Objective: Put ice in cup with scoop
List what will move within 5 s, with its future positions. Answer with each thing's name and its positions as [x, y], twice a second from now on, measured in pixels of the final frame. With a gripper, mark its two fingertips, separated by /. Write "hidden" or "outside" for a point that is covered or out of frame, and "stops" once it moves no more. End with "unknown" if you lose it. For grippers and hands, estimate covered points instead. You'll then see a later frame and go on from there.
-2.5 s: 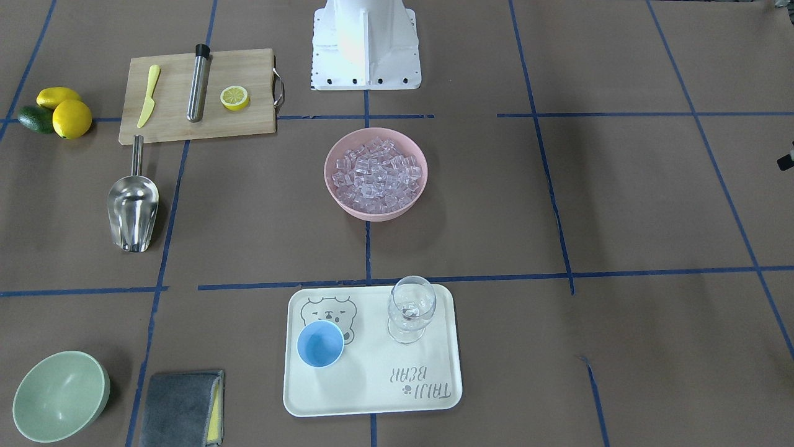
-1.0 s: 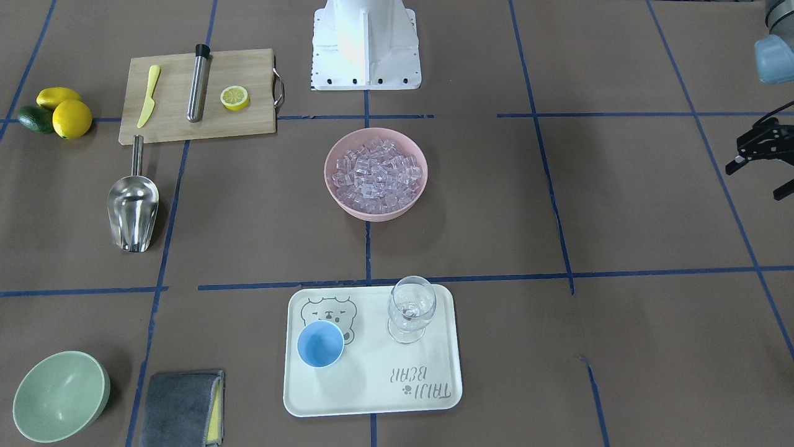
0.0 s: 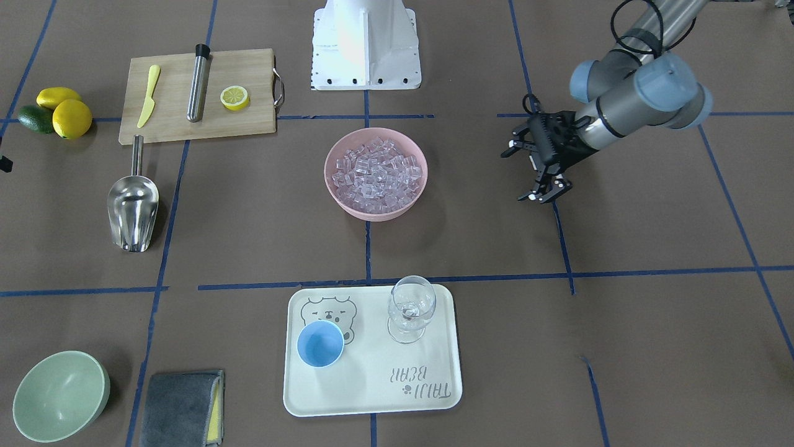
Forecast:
metal scoop: [133, 205] [133, 205] [133, 205] [133, 205] [133, 205] [135, 199] [140, 180] [172, 161] [244, 139] [304, 122] [309, 125]
robot's left gripper: [524, 200]/[507, 161] [450, 191]/[441, 154] [434, 187]/[426, 151] [433, 192]/[424, 156] [433, 191]/[423, 156] [432, 191]/[423, 155] [432, 192]/[423, 156] [429, 192]/[420, 156] [435, 197]/[425, 161] stops
robot's right gripper: [7, 170]/outside [94, 151]/[48, 164] [144, 134]/[98, 141] [161, 148]/[116, 150] [162, 165]/[119, 166] [151, 167]/[137, 167] [150, 142]/[140, 144] [161, 124]/[151, 129] [234, 108]/[225, 114] [279, 82]/[270, 89] [286, 76]/[278, 82]

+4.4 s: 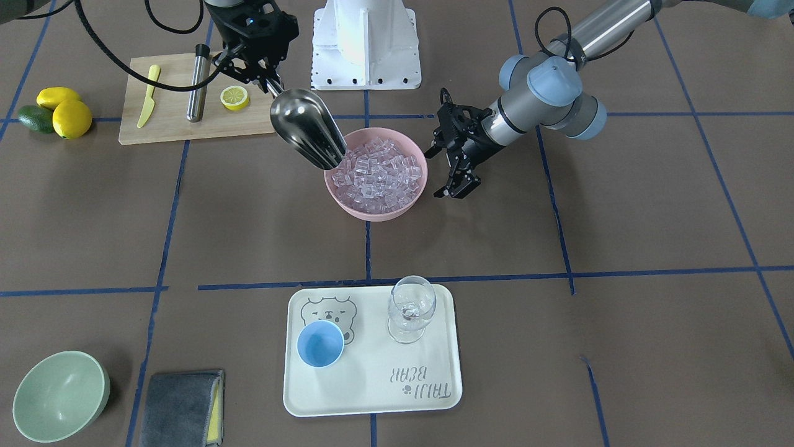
metal scoop: [303, 122] [308, 124] [314, 127] [320, 129] [327, 135] [335, 141] [342, 147] [342, 155] [343, 163] [349, 170] [352, 172]
robot's right gripper: [275, 84]/[266, 90] [286, 75]/[278, 82] [286, 82]/[279, 90] [287, 88]/[281, 96] [294, 97]/[288, 105] [305, 100]/[300, 108] [314, 110]/[309, 118] [316, 130]/[312, 137] [305, 139]/[300, 147] [313, 149]/[309, 157] [310, 157]/[305, 165]

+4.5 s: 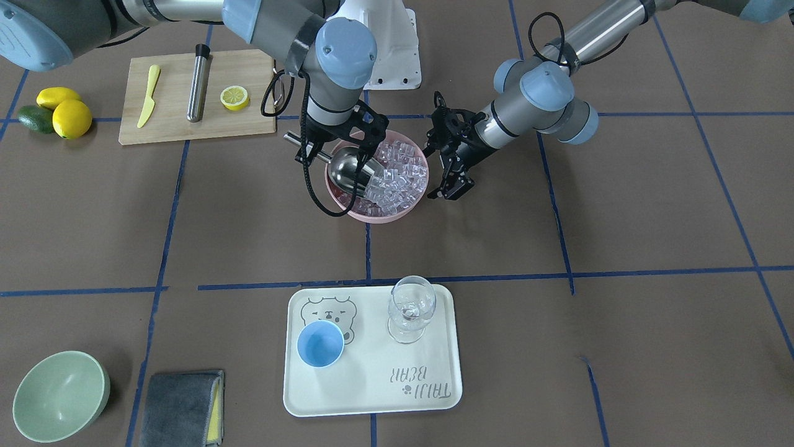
metal scoop: [350, 170] [352, 172] [354, 174] [356, 176] [355, 167] [354, 158] [333, 169] [313, 179] [300, 211] [294, 258] [290, 279]
portion of clear ice cubes: [385, 184] [385, 185] [385, 187] [385, 189] [382, 180] [377, 172] [350, 181] [323, 191] [307, 221] [299, 267] [295, 288]
robot's right gripper: [313, 150]/[309, 158] [310, 157]/[305, 165] [312, 155]/[307, 163] [317, 156]/[312, 164] [316, 148]/[311, 156] [317, 138]/[311, 146] [318, 138]/[312, 145] [293, 140]/[286, 148] [265, 166]/[255, 173] [270, 214]/[259, 220] [261, 224]/[250, 230]

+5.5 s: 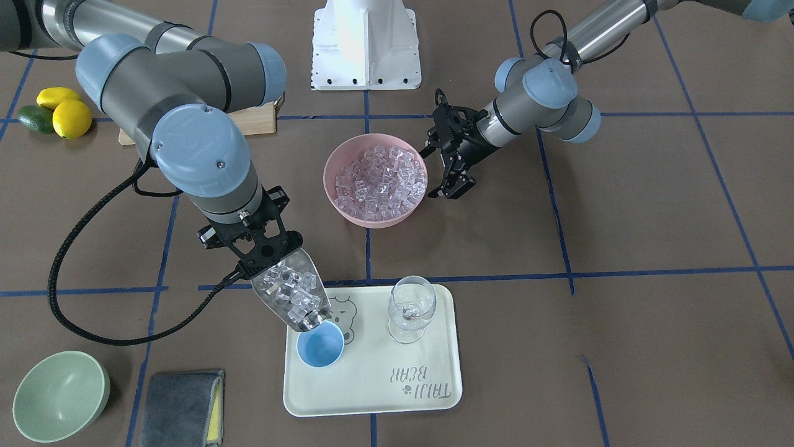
metal scoop: [287, 283] [287, 289] [288, 294] [267, 287] [227, 267] [188, 248] [150, 232] [125, 219] [120, 206] [126, 203] [127, 204]
portion of clear ice cubes: [292, 293] [303, 310] [314, 327] [319, 337] [321, 339] stops
robot's left gripper: [430, 200]/[419, 163] [429, 200]/[419, 163] [429, 199]/[419, 163] [429, 199]/[418, 163] [430, 200]/[419, 163] [432, 201]/[421, 165] [434, 201]/[422, 165] [434, 201]/[422, 165] [434, 202]/[422, 165] [435, 202]/[423, 166] [458, 213]/[443, 177]
robot's right gripper: [260, 229]/[249, 235] [261, 235]/[250, 241] [252, 230]/[241, 237] [246, 229]/[235, 236] [236, 225]/[225, 232] [196, 204]/[184, 209] [165, 181]/[153, 180] [151, 177]/[141, 176] [144, 166]/[134, 165] [160, 165]/[131, 162] [163, 156]/[118, 153]

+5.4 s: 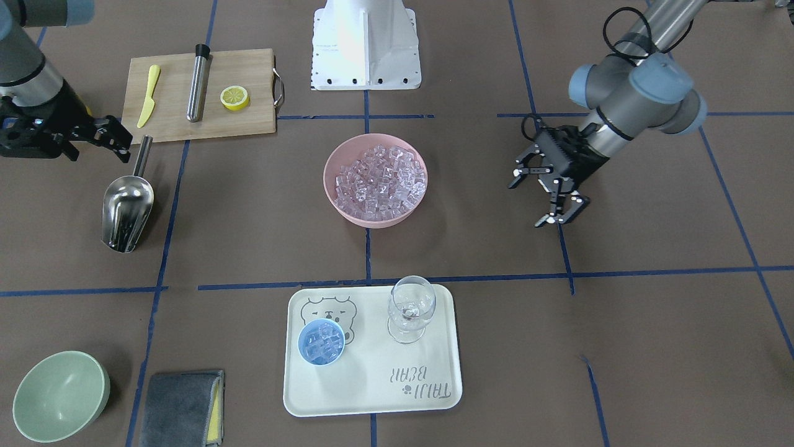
robot's left gripper: [539, 228]/[514, 193] [681, 240]/[639, 210] outside/[740, 216] outside/[791, 208] outside outside/[789, 187] outside outside outside outside outside
robot's right gripper: [126, 160]/[79, 158] [49, 184]/outside [36, 189]/outside [36, 190]/outside [24, 200]/outside outside outside outside outside outside outside

